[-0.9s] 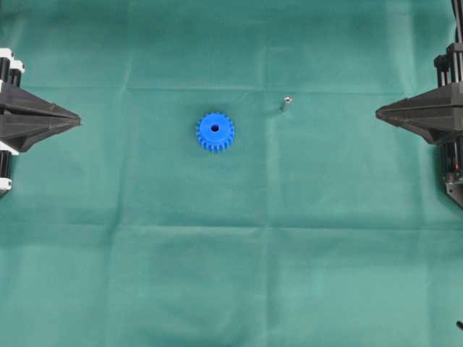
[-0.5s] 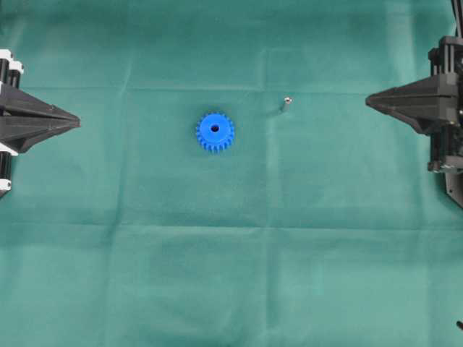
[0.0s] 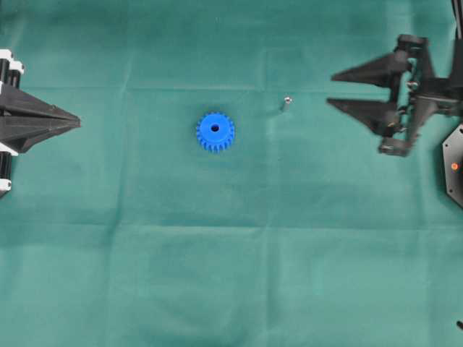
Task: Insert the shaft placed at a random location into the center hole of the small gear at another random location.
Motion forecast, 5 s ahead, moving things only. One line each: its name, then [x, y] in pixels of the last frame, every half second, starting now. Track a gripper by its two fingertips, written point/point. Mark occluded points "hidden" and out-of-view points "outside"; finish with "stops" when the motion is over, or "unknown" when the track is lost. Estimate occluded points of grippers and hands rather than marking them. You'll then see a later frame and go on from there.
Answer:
small metal shaft: [287, 104] [287, 104] [287, 104] [287, 102] [287, 95] [289, 92] [262, 99] [226, 108] [217, 114] [213, 117] [213, 119]
robot's right gripper: [320, 106]/[327, 70] [283, 113]/[293, 76] [275, 111]/[286, 78] [279, 97]/[281, 92] [281, 92]/[283, 86] [283, 85]/[285, 79] [264, 92]/[266, 86] [215, 107]/[216, 101] [206, 107]/[207, 101] [202, 114]/[203, 108] [201, 114]/[202, 107]

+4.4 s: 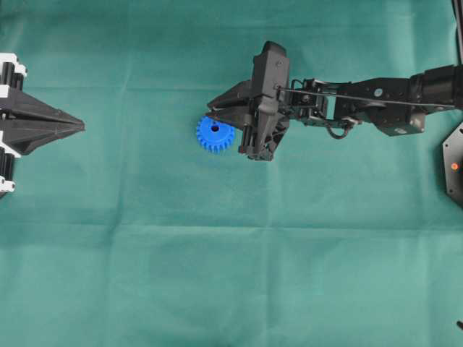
small metal shaft: [213, 117] [213, 118] [212, 120] [212, 121] [213, 121] [213, 122] [214, 123] [215, 126] [216, 129] stops
robot's right gripper: [202, 113]/[203, 107] [201, 114]/[202, 108] [201, 110]/[203, 103] [200, 117]/[201, 111] [202, 118]/[203, 112] [202, 113]/[203, 107] [203, 121]/[204, 114] [206, 126]/[206, 120] [205, 127]/[206, 121] [202, 138]/[208, 107] [204, 133]/[210, 100]

